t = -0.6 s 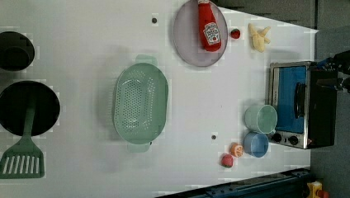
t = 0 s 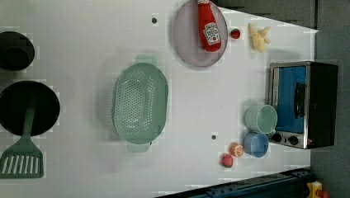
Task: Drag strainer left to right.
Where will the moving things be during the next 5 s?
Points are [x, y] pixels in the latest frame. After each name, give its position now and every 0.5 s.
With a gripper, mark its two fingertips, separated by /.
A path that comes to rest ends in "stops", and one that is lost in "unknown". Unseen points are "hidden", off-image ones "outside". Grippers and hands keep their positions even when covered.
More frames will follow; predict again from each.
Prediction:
green strainer: [141, 103] [141, 103] [141, 103] [141, 103] [149, 108] [155, 108] [172, 105] [198, 105] [221, 102] [231, 102] [236, 104]
robot gripper: outside outside outside [135, 104]/[143, 132] [145, 105]/[149, 128] [155, 100]/[157, 123] [173, 96]/[175, 120] [199, 97]/[200, 120] [221, 94]/[221, 115] [232, 94]/[233, 116] [237, 98]/[241, 119]

